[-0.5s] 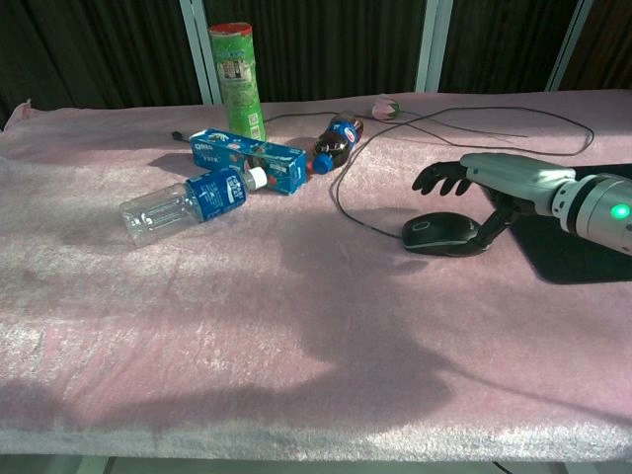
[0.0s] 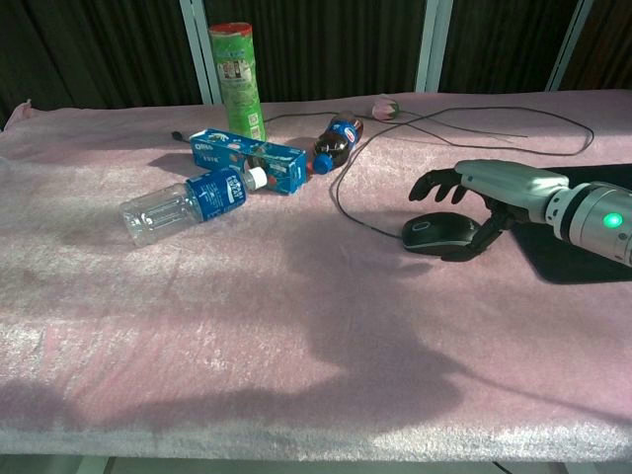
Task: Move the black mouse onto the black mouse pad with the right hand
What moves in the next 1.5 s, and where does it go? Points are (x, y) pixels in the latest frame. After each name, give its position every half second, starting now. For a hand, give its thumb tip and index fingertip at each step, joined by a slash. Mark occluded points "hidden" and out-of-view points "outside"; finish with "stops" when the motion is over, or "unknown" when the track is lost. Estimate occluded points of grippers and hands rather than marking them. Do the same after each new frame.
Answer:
black wired mouse: (445, 234) (453, 229) (531, 175) (602, 203)
right robot hand: (442, 258)/(411, 199) (440, 242)/(439, 210) (521, 189)/(521, 156) outside

